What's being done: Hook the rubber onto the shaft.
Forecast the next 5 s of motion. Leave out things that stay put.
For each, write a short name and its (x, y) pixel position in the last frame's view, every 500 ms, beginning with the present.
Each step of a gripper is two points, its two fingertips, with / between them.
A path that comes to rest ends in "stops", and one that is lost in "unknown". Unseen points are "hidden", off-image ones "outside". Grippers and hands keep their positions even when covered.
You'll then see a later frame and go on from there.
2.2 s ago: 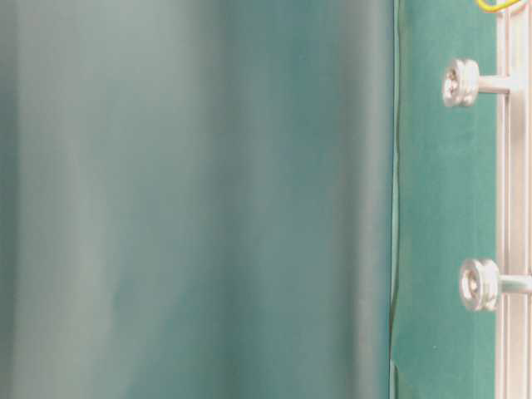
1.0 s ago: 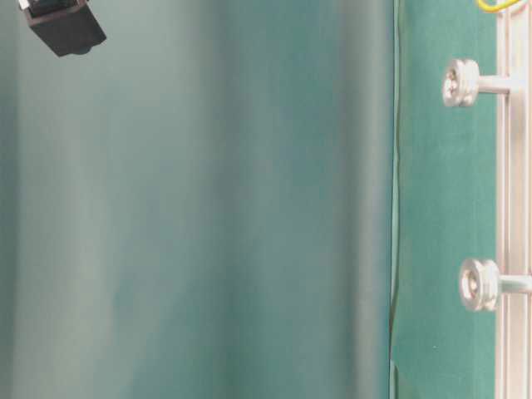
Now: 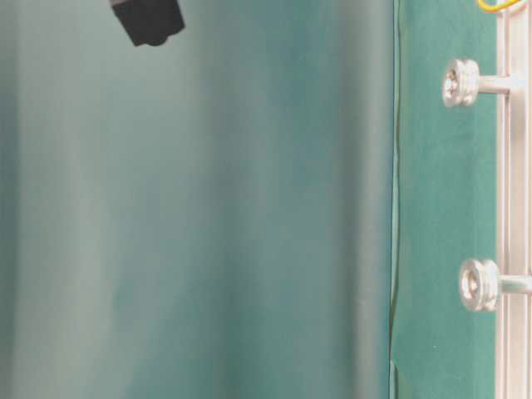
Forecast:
orange rubber band: (497, 5) (497, 5) (497, 5) (498, 5) (499, 4) (500, 6) (502, 6) (450, 8) (410, 9) (385, 10) (368, 14)

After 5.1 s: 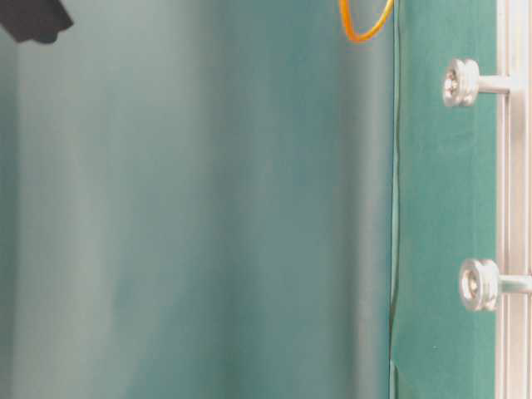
orange rubber band: (366, 15) (357, 36) (358, 60) (360, 65) (373, 67) (390, 68) (403, 65) (413, 62) (418, 60) (430, 59) (439, 55)
black robot gripper: outside (343, 0)/(342, 6) (345, 22)/(343, 33) (346, 28)/(343, 40) (363, 30)/(360, 41) (385, 31)/(382, 43) (400, 28)/(397, 40) (410, 24)/(408, 37) (415, 20)/(412, 33) (428, 11)/(425, 25) (441, 5)/(439, 17)

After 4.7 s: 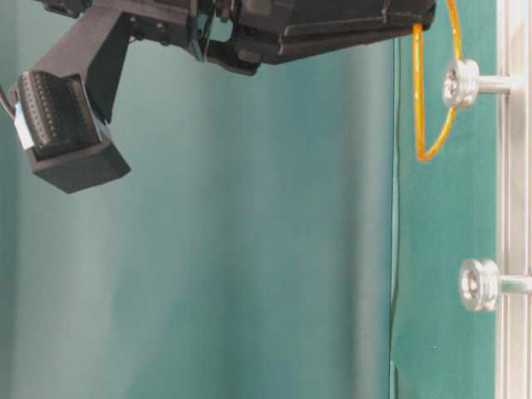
orange rubber band: (436, 58) (441, 53) (446, 47) (450, 44) (457, 55) (466, 74) (464, 96) (445, 109) (442, 119) (442, 121) (433, 143)
black robot gripper: (435, 7)/(431, 22) (446, 4)/(443, 13) (457, 1)/(455, 5) (466, 0)/(463, 1) (484, 15)/(479, 21) (499, 60)/(493, 66) (489, 116)/(484, 115) (447, 162)/(448, 155) (434, 192)/(438, 181) (433, 199)/(436, 188) (411, 241)/(415, 230)

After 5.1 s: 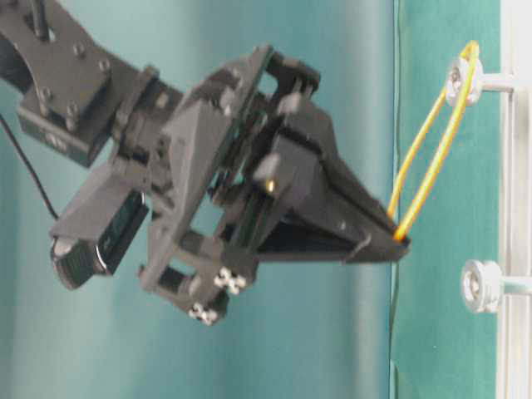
orange rubber band: (431, 150) (433, 165) (437, 179) (441, 185) (454, 190) (465, 192) (466, 194) (469, 196) (474, 195) (482, 191) (485, 184)
black robot gripper: (406, 253)/(409, 242) (414, 278)/(418, 267) (425, 307)/(430, 297) (435, 318)/(439, 307) (463, 331)/(466, 320) (483, 335)/(486, 324) (485, 342)/(488, 331) (490, 346)/(492, 335) (499, 346)/(501, 336) (522, 335)/(524, 324) (530, 299)/(530, 287)

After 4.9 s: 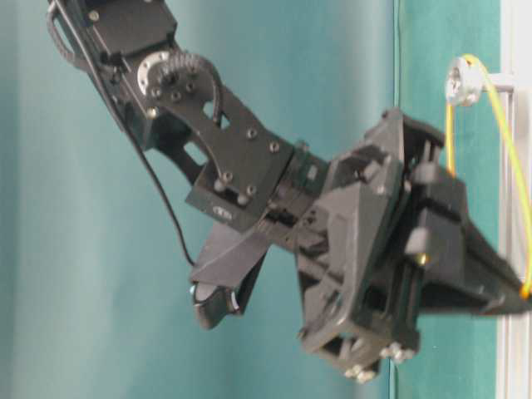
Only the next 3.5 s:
orange rubber band: (485, 185) (485, 184) (484, 183) (479, 183) (475, 183) stops
black robot gripper: (530, 305)/(530, 293) (530, 275)/(530, 263) (529, 244)/(530, 233) (530, 260)/(527, 214) (530, 275)/(524, 197) (510, 279)/(506, 197) (395, 271)/(412, 194) (324, 254)/(350, 181)

